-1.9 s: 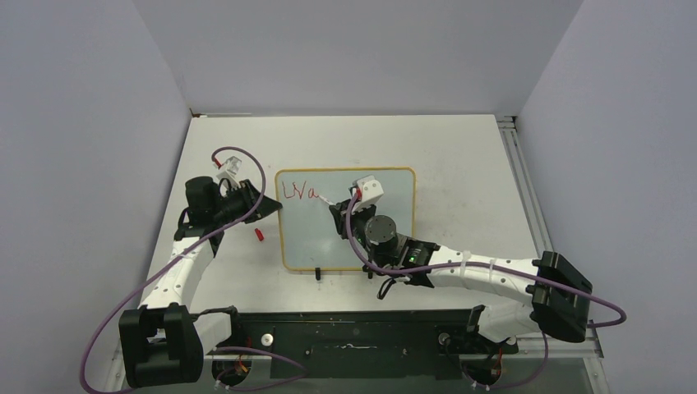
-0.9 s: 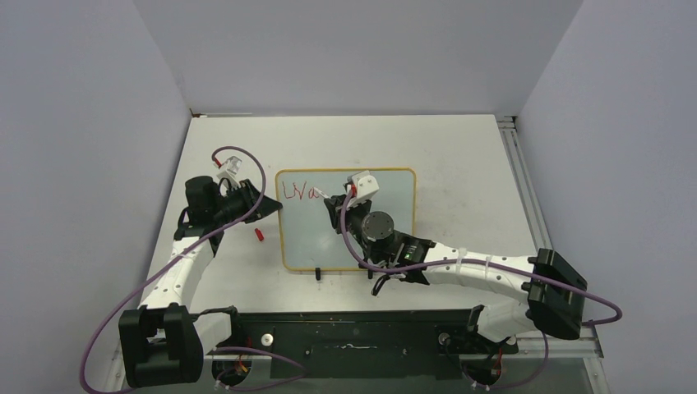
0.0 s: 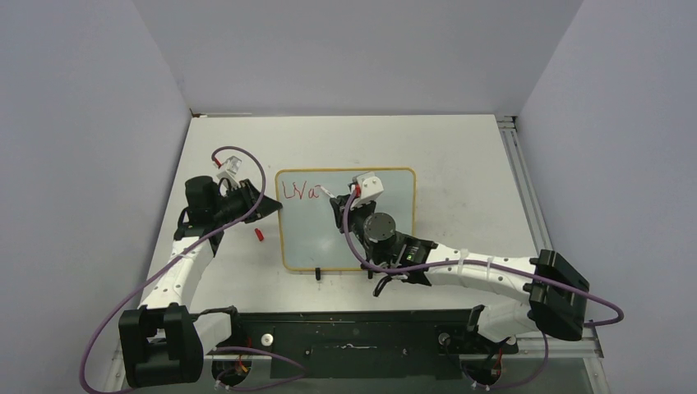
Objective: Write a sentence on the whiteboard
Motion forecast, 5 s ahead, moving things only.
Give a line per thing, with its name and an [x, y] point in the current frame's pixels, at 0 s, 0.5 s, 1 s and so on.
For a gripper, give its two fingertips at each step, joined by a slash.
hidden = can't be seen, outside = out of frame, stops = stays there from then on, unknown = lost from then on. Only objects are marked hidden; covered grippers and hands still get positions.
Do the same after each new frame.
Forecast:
white marker with red tip: [331, 195] [333, 203] [332, 206] [334, 202] [337, 197] [340, 194] [340, 197] [339, 200] [341, 199] [341, 205] [341, 207]
robot's right gripper: [334, 198]/[338, 196] [336, 205]/[340, 204] [335, 208]/[340, 206] [336, 203]/[341, 201] [338, 199]/[343, 197] [344, 197]/[349, 195] [343, 199]/[348, 198] [341, 201]/[346, 199] [345, 201]/[350, 200] [344, 209]/[348, 208] [344, 210]/[348, 208]

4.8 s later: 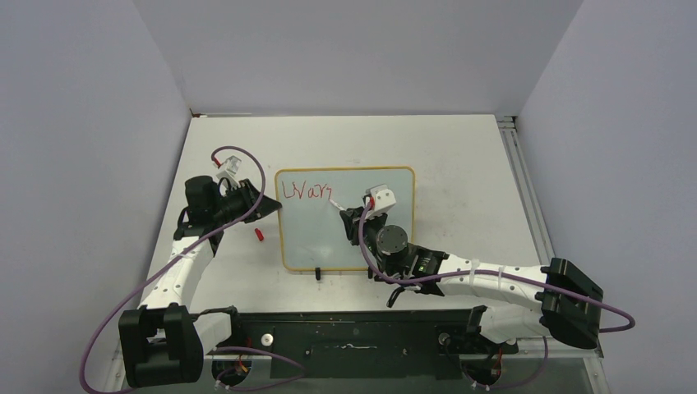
white marker with red tip: [340, 209] [343, 202] [345, 201] [346, 204] [346, 206] [347, 206] [349, 202] [352, 202] [353, 207] [361, 205] [369, 203]
robot's right gripper: [344, 210]/[348, 208] [345, 205]/[350, 203] [348, 203]/[352, 201] [351, 207]/[355, 206] [350, 209]/[354, 208] [350, 210]/[354, 208] [352, 203]/[356, 201] [356, 203]/[360, 202] [357, 210]/[361, 208] [363, 209]/[367, 208] [372, 205]/[377, 204]

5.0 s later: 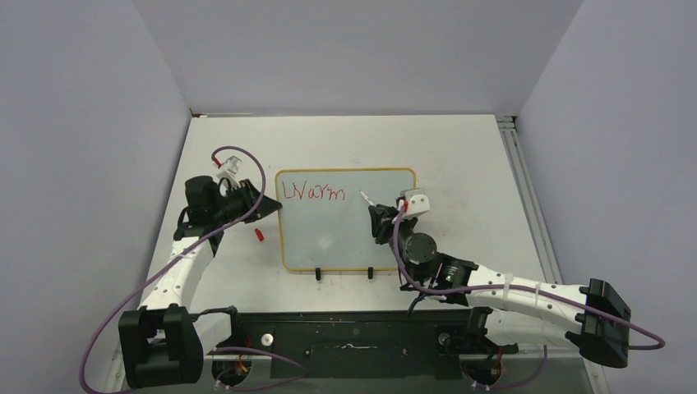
white marker with red tip: [370, 202] [373, 200] [372, 201] [372, 203] [377, 207] [374, 208] [374, 207] [379, 204] stops

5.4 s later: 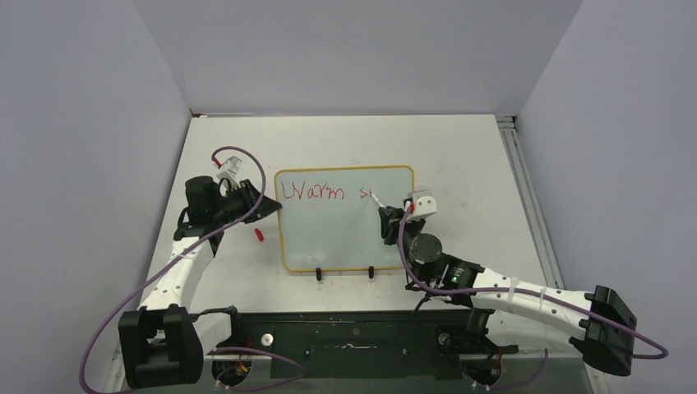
white marker with red tip: [381, 205] [383, 203] [388, 205] [388, 207] [388, 202] [390, 198] [394, 200] [396, 205] [395, 206] [394, 203] [399, 198]
robot's right gripper: [383, 207]/[388, 206] [385, 205]/[390, 204] [390, 208]/[395, 207] [390, 210]/[395, 210] [389, 205]/[394, 204] [392, 200]/[396, 199] [396, 202]/[401, 201] [398, 207]/[403, 207] [398, 208]/[402, 207] [396, 205]/[401, 204] [401, 201]/[406, 200]

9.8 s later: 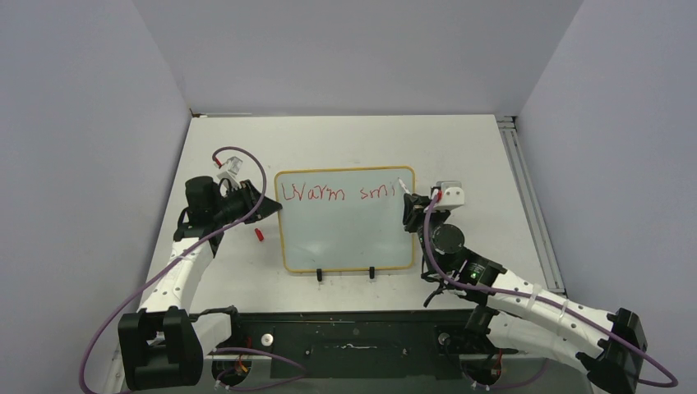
white marker with red tip: [407, 192] [409, 199] [409, 205] [409, 208] [411, 208] [411, 206] [414, 205] [415, 204] [414, 202] [412, 205] [412, 209]
robot's right gripper: [408, 194]/[413, 193] [411, 201]/[416, 201] [410, 206]/[415, 206] [410, 210]/[415, 209] [413, 211]/[418, 211] [412, 207]/[417, 207] [415, 207]/[420, 207] [415, 205]/[420, 205] [414, 203]/[419, 203] [413, 206]/[418, 206] [413, 211]/[418, 211]

